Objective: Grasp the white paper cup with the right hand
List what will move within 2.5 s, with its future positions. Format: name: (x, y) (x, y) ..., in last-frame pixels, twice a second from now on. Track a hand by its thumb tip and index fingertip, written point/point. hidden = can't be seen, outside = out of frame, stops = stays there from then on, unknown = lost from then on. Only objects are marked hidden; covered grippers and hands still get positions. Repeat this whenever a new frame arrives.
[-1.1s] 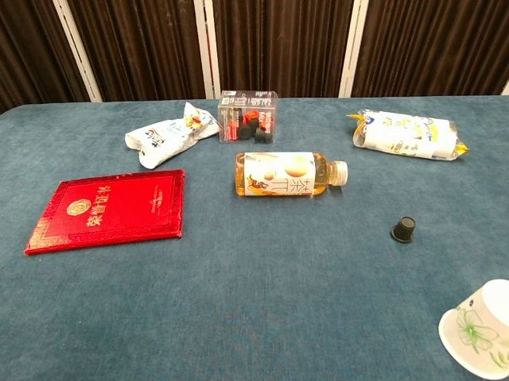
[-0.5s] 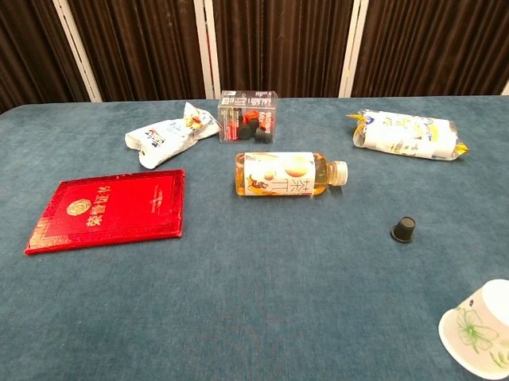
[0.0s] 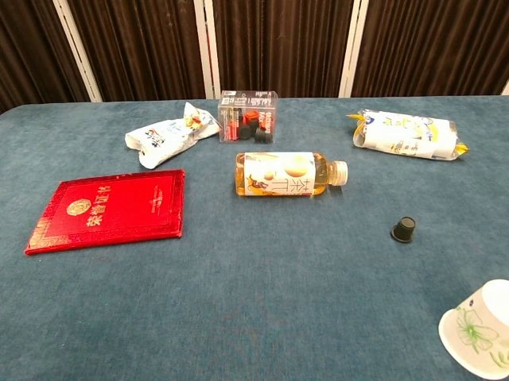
white paper cup with green flower print: (486, 329) (486, 329) (488, 333) (504, 348) (472, 256) (433, 227)
right hand: outside (507, 321)/(474, 260) (507, 337)/(474, 290) (507, 365)/(506, 325) (507, 271)/(469, 236) (451, 244)/(422, 212)

